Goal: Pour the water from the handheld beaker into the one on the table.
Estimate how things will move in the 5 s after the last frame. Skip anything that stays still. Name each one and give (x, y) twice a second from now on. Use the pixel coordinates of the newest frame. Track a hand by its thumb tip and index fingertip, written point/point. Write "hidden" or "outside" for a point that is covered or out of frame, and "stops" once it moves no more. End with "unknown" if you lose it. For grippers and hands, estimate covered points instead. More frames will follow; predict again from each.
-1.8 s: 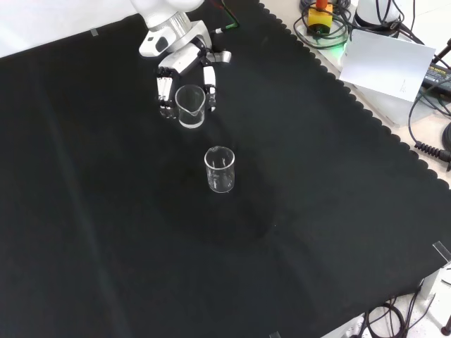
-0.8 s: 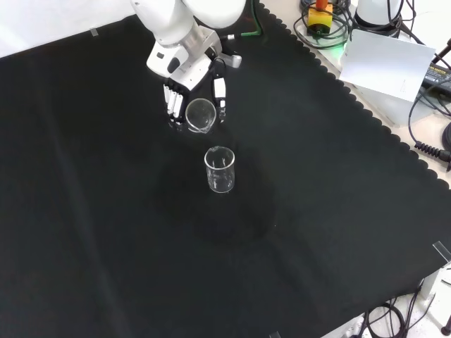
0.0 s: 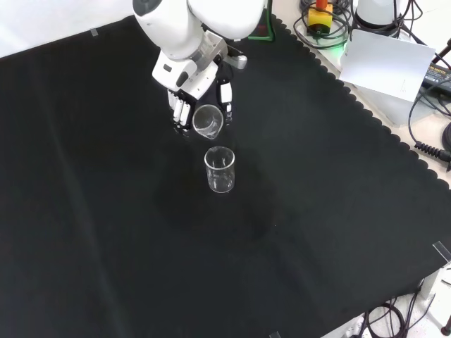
clear glass beaker: (207, 120) (213, 122) (218, 124) (218, 126) (217, 126) (218, 127) stops
white robot hand: (228, 123)/(185, 134) (234, 123)/(191, 136) (238, 123)/(195, 138) (237, 124)/(194, 139) (237, 125)/(193, 140) (238, 125)/(194, 141) (238, 126)/(195, 141) stops

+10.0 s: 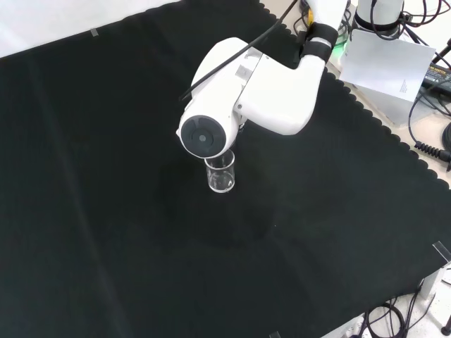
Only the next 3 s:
clear glass beaker: (220, 132) (219, 131) (218, 130) (215, 127) (209, 125) (202, 123) (199, 120)
white robot hand: (241, 130)/(196, 145) (240, 130)/(195, 145) (238, 127)/(193, 144) (236, 125)/(191, 141) (230, 122)/(185, 137) (224, 121)/(180, 134) (221, 120)/(177, 133)

